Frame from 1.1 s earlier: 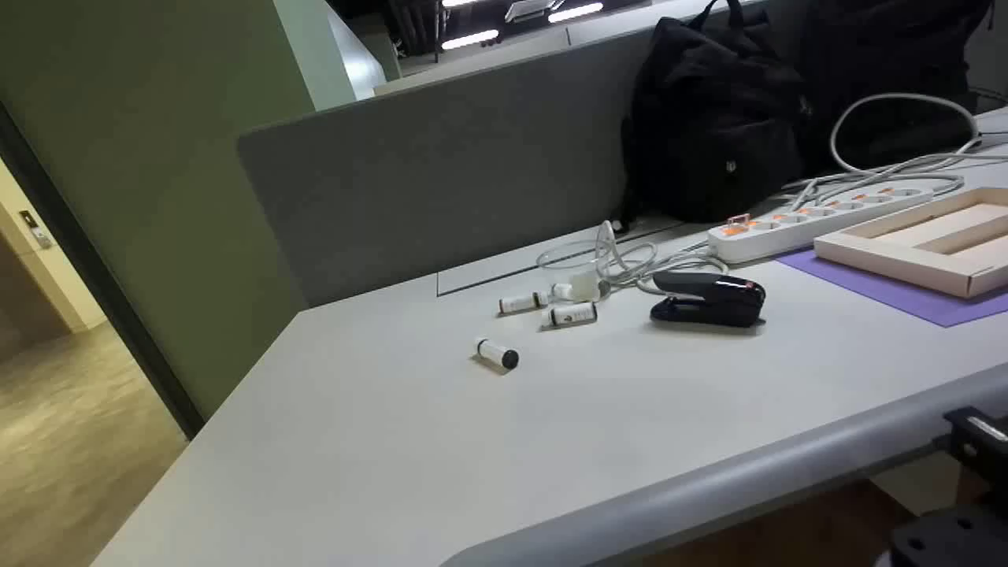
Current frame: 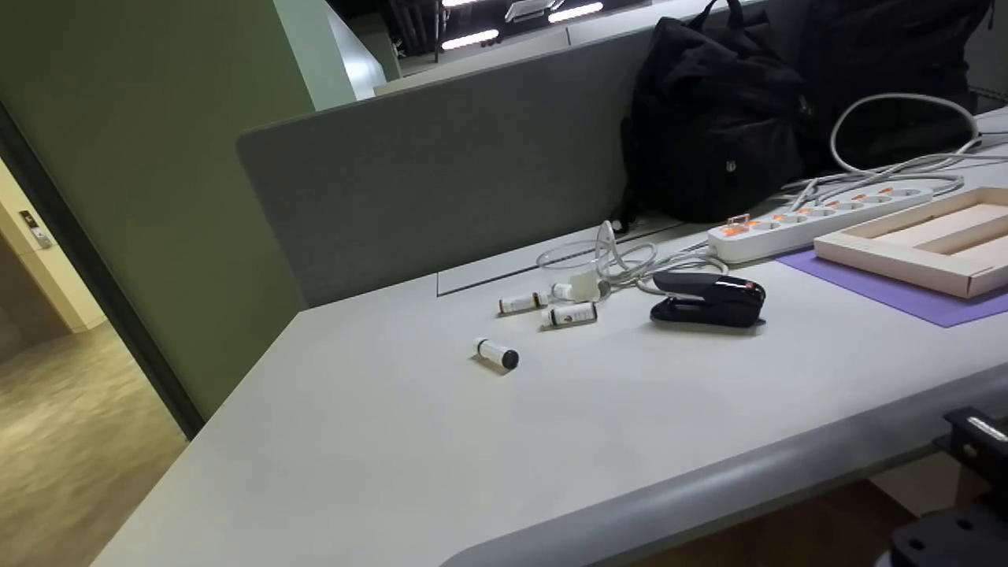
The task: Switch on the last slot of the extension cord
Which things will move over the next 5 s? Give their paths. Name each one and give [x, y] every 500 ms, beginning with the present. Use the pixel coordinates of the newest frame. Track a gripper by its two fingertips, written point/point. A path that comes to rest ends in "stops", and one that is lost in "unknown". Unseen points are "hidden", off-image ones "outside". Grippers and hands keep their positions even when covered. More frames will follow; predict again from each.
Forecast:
black robot gripper: outside outside [877, 47]/[895, 44] [896, 97]/[904, 96] [905, 127]/[912, 126] [905, 151]/[911, 151] [895, 170]/[901, 170] [886, 180]/[892, 180] [881, 189]/[887, 189] [880, 190]/[886, 190] [873, 177]/[880, 177]

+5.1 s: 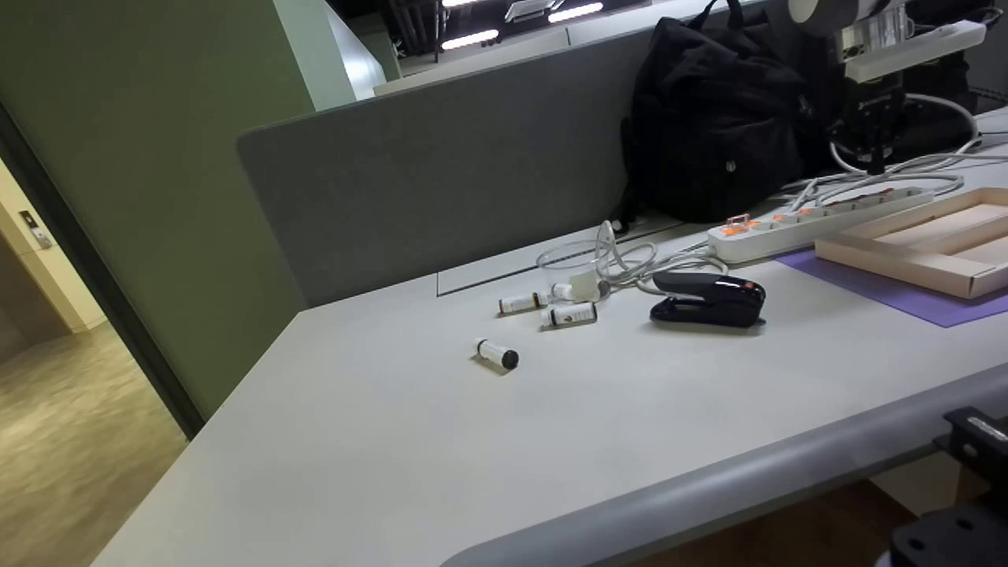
black robot gripper: [873, 175]/[879, 175] [877, 177]/[884, 177] [888, 183]/[895, 183] [899, 189]/[905, 189] [895, 187]/[901, 187] [892, 188]/[899, 188] [890, 188]/[897, 188] [887, 187]/[893, 187] [869, 154]/[875, 153] [851, 120]/[857, 119] [838, 96]/[844, 95]

